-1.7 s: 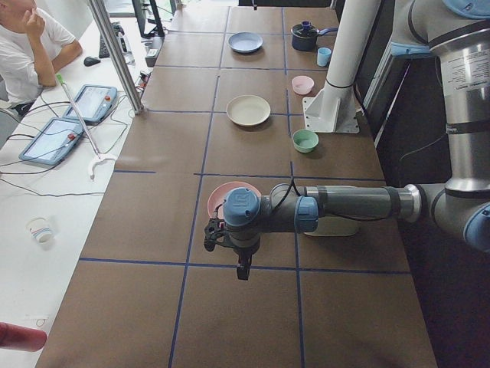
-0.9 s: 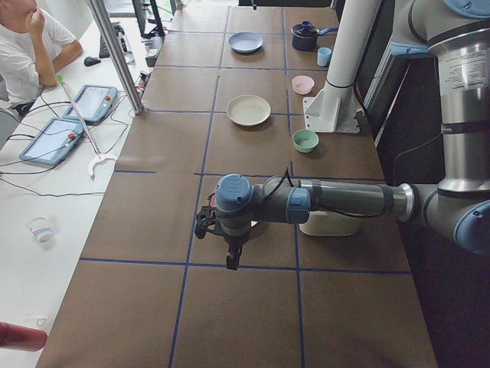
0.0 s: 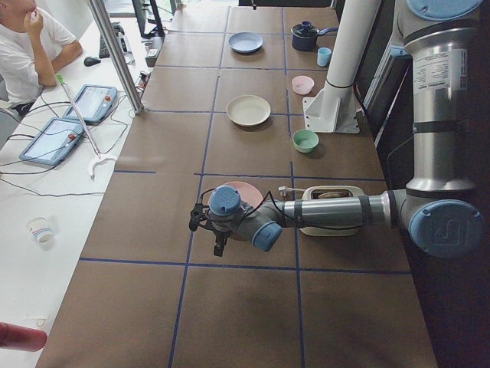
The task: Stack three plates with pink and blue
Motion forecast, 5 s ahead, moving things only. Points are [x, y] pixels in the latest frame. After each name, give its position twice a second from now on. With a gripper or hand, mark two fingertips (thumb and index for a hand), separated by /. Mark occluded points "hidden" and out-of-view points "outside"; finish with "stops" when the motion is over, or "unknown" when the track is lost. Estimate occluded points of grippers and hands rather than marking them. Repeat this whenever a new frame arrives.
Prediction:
pink plate: [235, 201] [236, 198] [238, 196] [232, 168] [224, 130] [233, 115] [248, 109] stops
person's hand: [24, 21]/[34, 10] [23, 21]/[32, 9] [22, 20]/[30, 9] [19, 21]/[27, 10] [14, 23]/[23, 12] stops
robot's left gripper: [220, 251]/[226, 227] [229, 242]/[232, 221] [232, 234]/[233, 222] [232, 206]/[232, 205] [220, 156]/[220, 155] [244, 124]/[243, 123] [253, 121]/[253, 120] [251, 128]/[250, 120] [225, 153]/[229, 136] [208, 213]/[218, 192] [238, 268]/[245, 240]

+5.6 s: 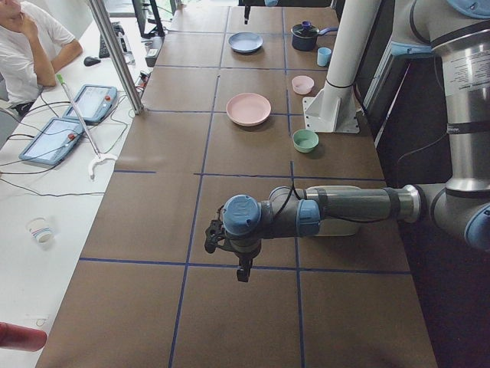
blue plate: [245, 42] [245, 42] [243, 43] [239, 44] [235, 50] [233, 72] [237, 89] [246, 104] [248, 107] stops
robot's left gripper: [246, 275]/[252, 246] [246, 274]/[252, 246] [246, 274]/[252, 246] [246, 274]/[252, 246] [246, 274]/[252, 246] [246, 275]/[252, 247] [246, 276]/[252, 248] [246, 276]/[252, 248] [245, 276]/[251, 247] [237, 275]/[244, 247] [235, 278]/[242, 250]
robot's right gripper: [247, 32]/[249, 29] [249, 42]/[250, 38] [250, 45]/[250, 43] [248, 44]/[248, 43] [237, 46]/[237, 46] [235, 66]/[235, 66] [245, 88]/[246, 87] [252, 95]/[252, 95] [244, 87]/[247, 84] [228, 59]/[229, 53] [228, 30]/[226, 23]

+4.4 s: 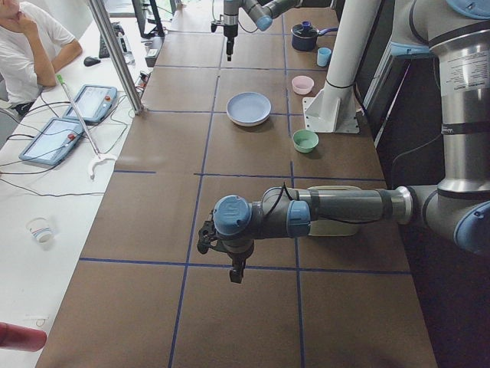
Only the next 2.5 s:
robot's right gripper: [230, 64]/[232, 58] [226, 33]/[225, 27] [244, 16]/[241, 11] [254, 15]/[252, 10] stops

